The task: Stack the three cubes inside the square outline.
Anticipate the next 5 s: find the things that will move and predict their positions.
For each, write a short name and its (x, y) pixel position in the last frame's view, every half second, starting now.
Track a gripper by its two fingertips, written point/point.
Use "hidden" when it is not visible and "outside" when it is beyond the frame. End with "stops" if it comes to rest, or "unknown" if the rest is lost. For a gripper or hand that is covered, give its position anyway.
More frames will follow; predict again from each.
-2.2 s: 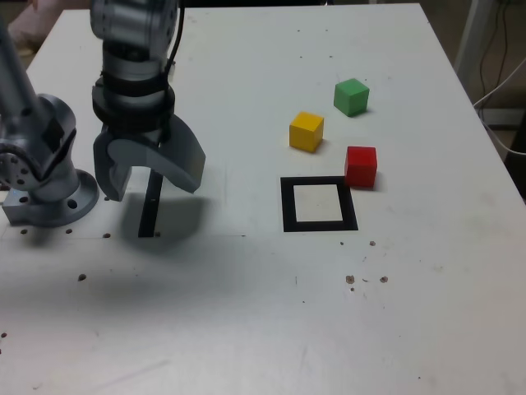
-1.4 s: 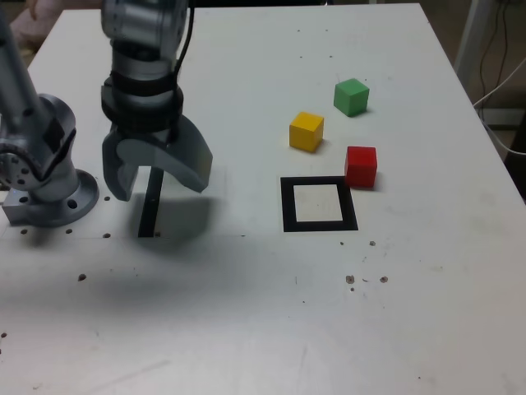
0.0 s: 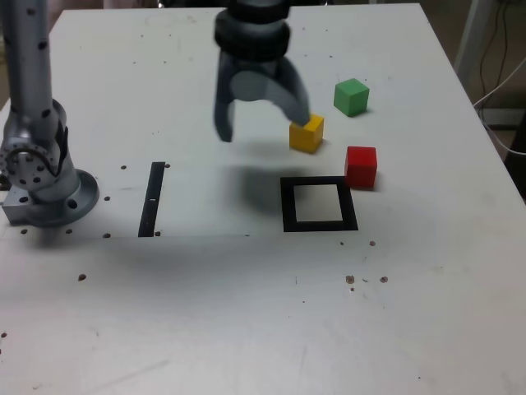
red cube: (361, 167) (361, 167) (361, 167) (361, 167) (361, 167) (343, 168) (325, 169) (306, 170) (309, 179) (314, 187) (319, 196)
gripper: (302, 140)/(234, 131) (362, 145)/(292, 132) (394, 170)/(324, 156) (394, 187)/(331, 172) (379, 186)/(335, 176) (361, 178)/(340, 174) (354, 174)/(333, 169) (315, 177)/(291, 173) (321, 202)/(298, 199) (371, 208)/(301, 199) (359, 193)/(289, 184)

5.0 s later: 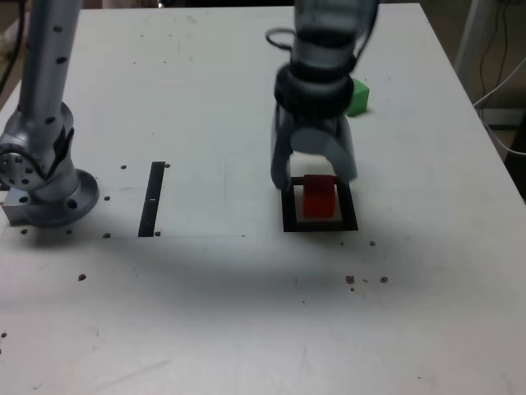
yellow cube: hidden hidden hidden (306, 132) (306, 132) (302, 126) (299, 124) (305, 140) (311, 156) (317, 167) (322, 171)
gripper: (358, 187)/(288, 180) (326, 142)/(260, 132) (333, 146)/(273, 127) (325, 152)/(285, 135) (308, 143)/(289, 135) (311, 144)/(292, 135) (308, 133)/(287, 126) (310, 153)/(286, 149) (322, 168)/(298, 164) (330, 182)/(302, 176) (374, 189)/(300, 173)

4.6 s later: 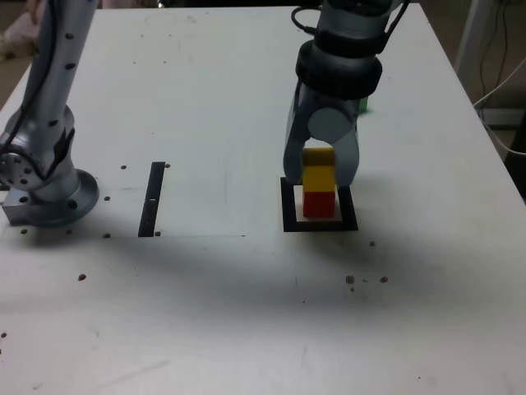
gripper: (351, 186)/(304, 176) (373, 189)/(299, 172) (365, 157)/(294, 142) (370, 140)/(304, 129) (385, 122)/(324, 116) (381, 104)/(324, 102) (383, 99)/(330, 104) (379, 96)/(331, 106) (370, 111)/(327, 119) (346, 114)/(332, 117) (347, 111)/(334, 114)

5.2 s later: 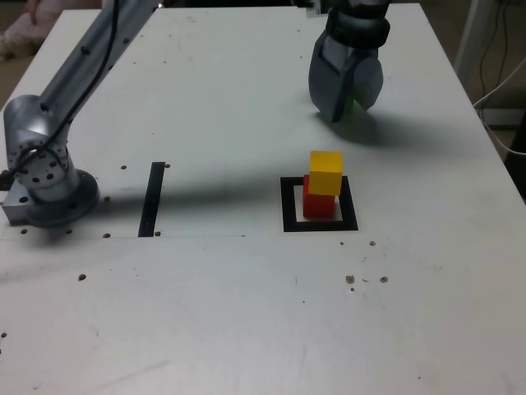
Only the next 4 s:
green cube: (345, 100) (340, 80) (330, 93) (327, 121) (322, 134) (323, 142) (322, 146) stops
gripper: (347, 112)/(333, 115) (347, 93)/(331, 96) (338, 109)/(317, 108) (339, 143)/(315, 139) (353, 157)/(310, 149) (376, 169)/(301, 154) (373, 158)/(295, 144) (316, 123)/(239, 113) (255, 145)/(181, 136)

